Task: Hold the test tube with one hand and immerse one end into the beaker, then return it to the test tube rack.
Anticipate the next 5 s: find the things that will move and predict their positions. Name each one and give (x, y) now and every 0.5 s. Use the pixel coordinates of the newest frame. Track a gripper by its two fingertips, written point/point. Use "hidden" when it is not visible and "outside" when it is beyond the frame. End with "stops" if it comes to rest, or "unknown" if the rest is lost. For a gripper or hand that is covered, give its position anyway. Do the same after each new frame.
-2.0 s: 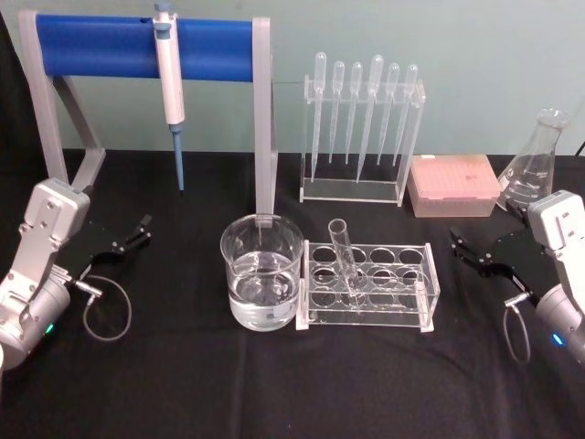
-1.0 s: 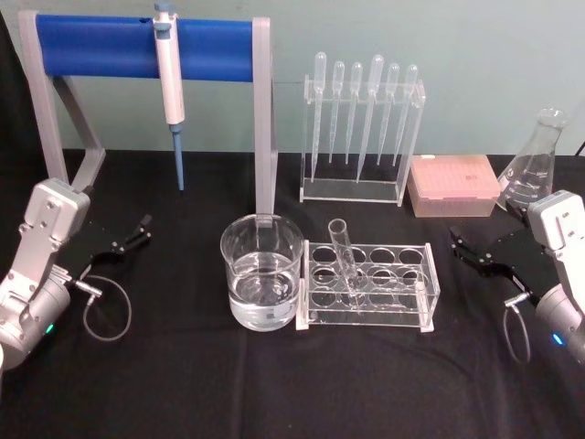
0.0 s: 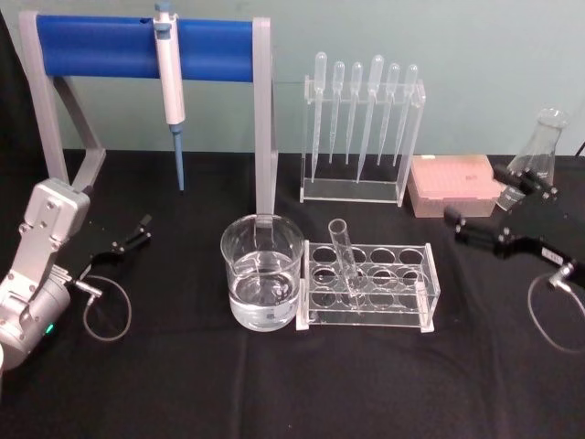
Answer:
clear glass test tube: (346, 264) (346, 264) (346, 264) (346, 264) (346, 264) (346, 264) (348, 262) (358, 248) (367, 235) (371, 222) (371, 208)
robot's right gripper: (449, 218)/(495, 178) (412, 271)/(439, 216) (367, 286)/(389, 229) (341, 285)/(363, 231) (333, 284)/(355, 231) (335, 278)/(353, 236) (342, 265)/(349, 248) (344, 263)/(349, 249) (367, 235)/(373, 223) (379, 202)/(386, 189) (372, 191)/(379, 177)

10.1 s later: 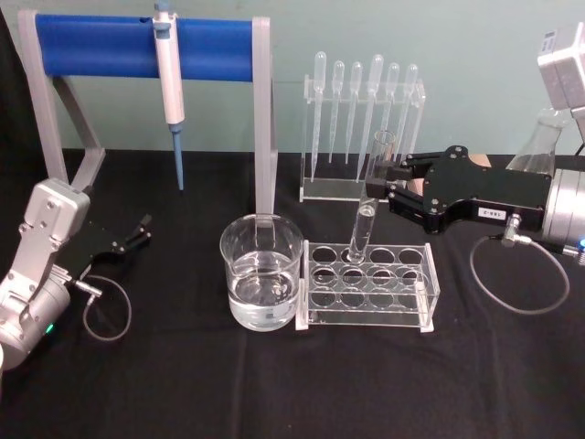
clear glass test tube: (370, 197) (370, 197) (370, 197) (340, 169) (291, 183) (274, 205) (269, 229) (272, 241) (272, 246) stops
robot's right gripper: (372, 191)/(379, 177) (372, 191)/(379, 177) (372, 191)/(379, 177) (342, 162)/(348, 148) (285, 175)/(291, 161) (273, 201)/(279, 187) (268, 228)/(274, 215) (271, 238)/(277, 225) (270, 247)/(276, 234) stops

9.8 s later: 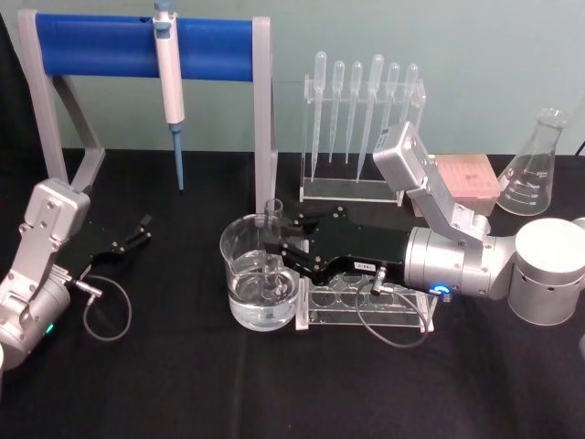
clear glass test tube: (271, 250) (271, 250) (271, 250) (269, 235) (290, 182) (338, 193) (367, 206) (367, 222) (367, 237) (364, 249) (361, 259)
robot's right gripper: (270, 247)/(276, 234) (270, 247)/(276, 234) (270, 247)/(276, 234) (268, 231)/(274, 217) (293, 178)/(300, 163) (352, 171)/(359, 156) (374, 207)/(381, 194) (373, 223)/(379, 210) (369, 235)/(376, 222) (363, 249)/(370, 237) (362, 255)/(368, 243)

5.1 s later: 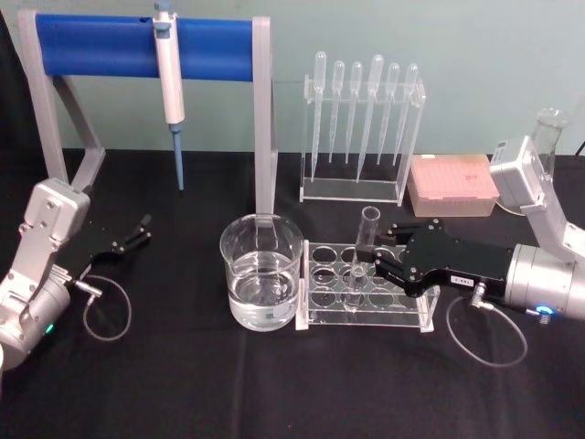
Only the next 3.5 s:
robot's right gripper: (362, 255)/(368, 243) (359, 259)/(370, 237) (353, 267)/(374, 223) (362, 221)/(391, 169) (411, 177)/(455, 144) (443, 190)/(493, 168) (469, 223)/(523, 209) (465, 225)/(519, 211)

